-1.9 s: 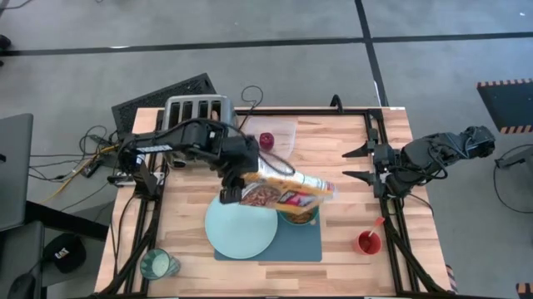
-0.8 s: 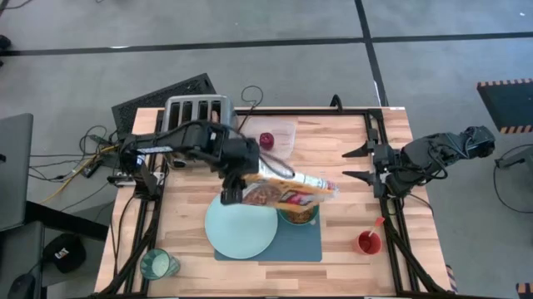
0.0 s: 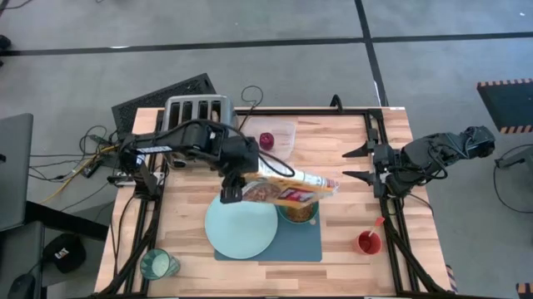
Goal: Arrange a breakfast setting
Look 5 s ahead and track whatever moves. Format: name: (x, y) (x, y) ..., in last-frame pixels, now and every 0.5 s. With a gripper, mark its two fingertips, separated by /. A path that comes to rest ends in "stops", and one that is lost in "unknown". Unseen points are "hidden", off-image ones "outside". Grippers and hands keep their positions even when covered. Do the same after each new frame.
yellow cereal box: (286, 184) (277, 181) (271, 182) (266, 183) (262, 184) (262, 184) (256, 180) (254, 173) (254, 166) (258, 162) (267, 161)
robot's left gripper: (245, 172)/(245, 182) (234, 174)/(234, 183) (228, 175)/(228, 185) (223, 180)/(223, 189) (224, 181)/(224, 190) (230, 181)/(229, 190) (223, 181)/(223, 189) (220, 178)/(219, 186) (221, 173)/(220, 182) (220, 162)/(219, 172) (238, 161)/(238, 172)
robot's right gripper: (343, 172)/(342, 156) (343, 173)/(343, 157) (343, 172)/(342, 156) (343, 172)/(342, 156) (341, 172)/(341, 156) (338, 174)/(338, 158) (333, 173)/(334, 155) (329, 172)/(330, 153) (334, 163)/(335, 143) (332, 166)/(334, 146) (318, 178)/(319, 157)

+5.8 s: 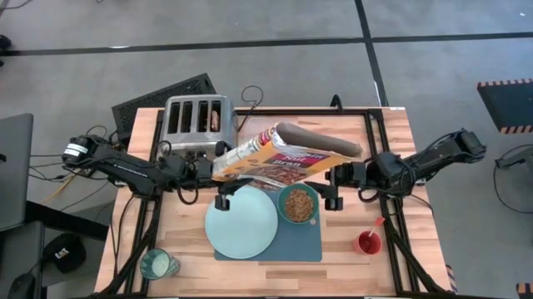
yellow cereal box: (281, 159) (292, 148) (303, 136) (314, 124) (326, 120) (336, 120) (335, 125) (331, 122) (333, 120) stops
robot's left gripper: (253, 167)/(253, 177) (255, 168)/(255, 180) (249, 157)/(252, 176) (232, 155)/(240, 170) (235, 160)/(244, 175) stops
robot's right gripper: (307, 179)/(308, 158) (301, 170)/(302, 165) (307, 159)/(308, 155) (326, 137)/(327, 134) (336, 131)/(339, 129) (343, 130)/(345, 128) (341, 135)/(343, 133) (340, 140)/(346, 134) (339, 139)/(348, 131) (340, 141)/(350, 133) (339, 147)/(347, 138)

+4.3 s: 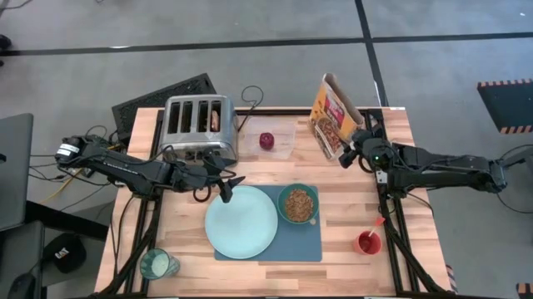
robot's left gripper: (237, 162)/(245, 176) (237, 162)/(245, 176) (237, 162)/(245, 176) (238, 163)/(245, 179) (238, 157)/(245, 174) (226, 142)/(236, 156) (213, 125)/(226, 134) (207, 119)/(221, 126) (211, 121)/(221, 126) stops
robot's right gripper: (339, 139)/(348, 131) (340, 145)/(348, 137) (340, 147)/(348, 138) (342, 165)/(348, 156) (334, 195)/(334, 182) (328, 213)/(328, 199) (323, 218)/(324, 203) (316, 213)/(319, 199) stops

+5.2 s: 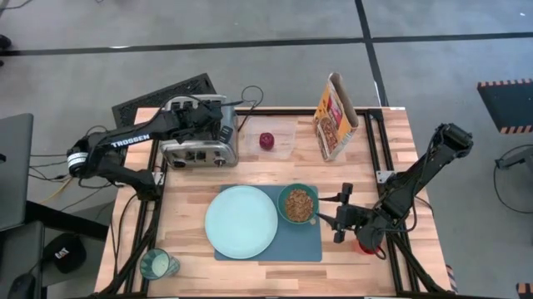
slice of toast: hidden hidden (227, 130) (235, 160) (243, 191) (248, 210) (246, 213) (243, 215) stops
robot's left gripper: (217, 121)/(218, 121) (218, 116)/(219, 117) (228, 130)/(229, 131) (237, 162)/(238, 163) (242, 198)/(242, 199) (247, 213)/(247, 214) (245, 216)/(245, 217) (243, 218)/(243, 219) (240, 221)/(241, 227) (251, 228)/(252, 244) (259, 234)/(260, 250)
robot's right gripper: (316, 213)/(319, 199) (316, 213)/(319, 199) (316, 213)/(319, 199) (315, 214)/(318, 200) (310, 222)/(312, 207) (311, 231)/(313, 216) (312, 233)/(313, 218) (312, 233)/(313, 218) (312, 233)/(313, 218) (310, 231)/(312, 217) (298, 220)/(301, 206)

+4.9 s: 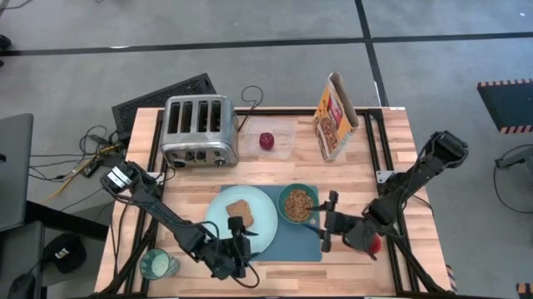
red apple: (266, 140) (266, 140) (266, 140) (266, 140) (266, 140) hidden hidden hidden hidden hidden (291, 170)
robot's left gripper: (258, 234)/(260, 250) (256, 230)/(257, 245) (240, 216)/(241, 232) (231, 210)/(233, 225) stops
robot's right gripper: (302, 223)/(305, 209) (279, 201)/(283, 187) (269, 156)/(276, 145) (265, 149)/(272, 138) (259, 146)/(269, 133) (259, 141)/(271, 131) (259, 144)/(271, 135) (259, 145)/(270, 136) (260, 147)/(269, 138) (263, 154)/(271, 142) (293, 177)/(300, 163)

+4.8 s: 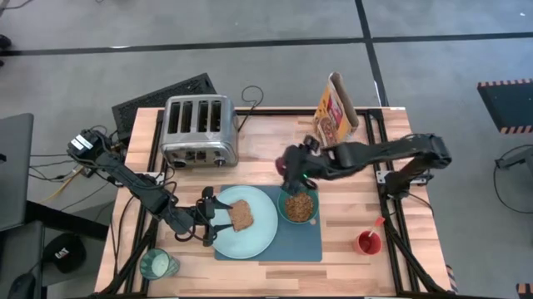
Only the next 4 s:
red apple: (282, 165) (304, 177) (326, 188) (329, 190) (328, 190) (326, 190) (328, 189) (307, 179) (278, 175)
robot's right gripper: (280, 168)/(287, 155) (310, 185)/(318, 172) (327, 191)/(336, 180) (324, 191)/(333, 180) (323, 192)/(331, 182) (322, 193)/(330, 182) (323, 193)/(331, 182) (307, 181)/(314, 169) (273, 178)/(279, 165)

